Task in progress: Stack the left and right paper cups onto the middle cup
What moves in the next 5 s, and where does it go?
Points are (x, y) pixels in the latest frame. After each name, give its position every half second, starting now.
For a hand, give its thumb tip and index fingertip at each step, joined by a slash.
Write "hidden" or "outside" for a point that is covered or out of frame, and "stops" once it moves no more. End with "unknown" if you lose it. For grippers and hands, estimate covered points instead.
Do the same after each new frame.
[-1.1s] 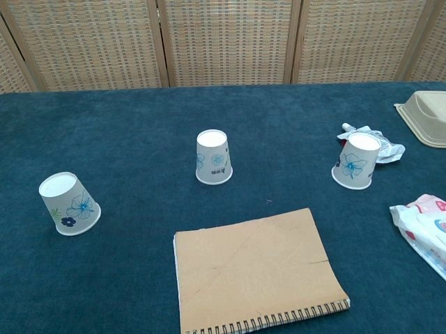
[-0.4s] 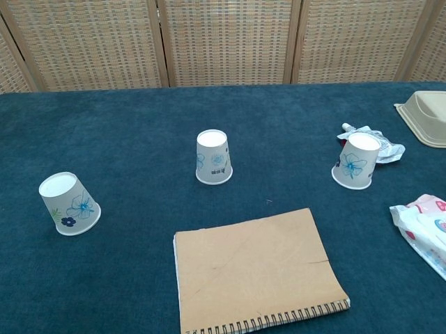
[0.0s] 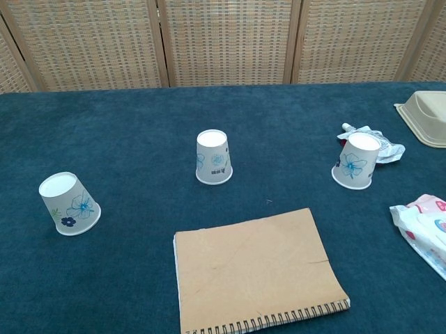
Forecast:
white floral paper cup: (70, 205) (70, 205) (70, 205) (71, 204) (74, 197) (94, 163) (160, 124) (207, 132) (213, 154) stops
left robot hand: outside outside (6, 196)/(45, 147) (45, 206)/(75, 167) (61, 202)/(82, 175) (82, 168)/(100, 141) (150, 127)/(166, 100) (198, 127)/(218, 92) (161, 141)/(190, 89) (55, 149)/(86, 88) outside

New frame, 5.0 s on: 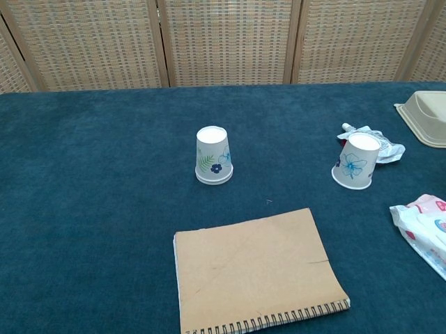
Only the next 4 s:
white floral paper cup: (356, 161) (356, 161) (356, 162) (350, 151) (311, 125) (260, 116) (216, 122) (213, 151) (213, 151)
right robot hand: outside (407, 144)/(386, 101) (377, 161)/(357, 125) (366, 157)/(353, 124) (326, 132)/(314, 96) (274, 123)/(263, 87) (228, 128)/(218, 94) (232, 133)/(213, 93) (322, 154)/(294, 87)

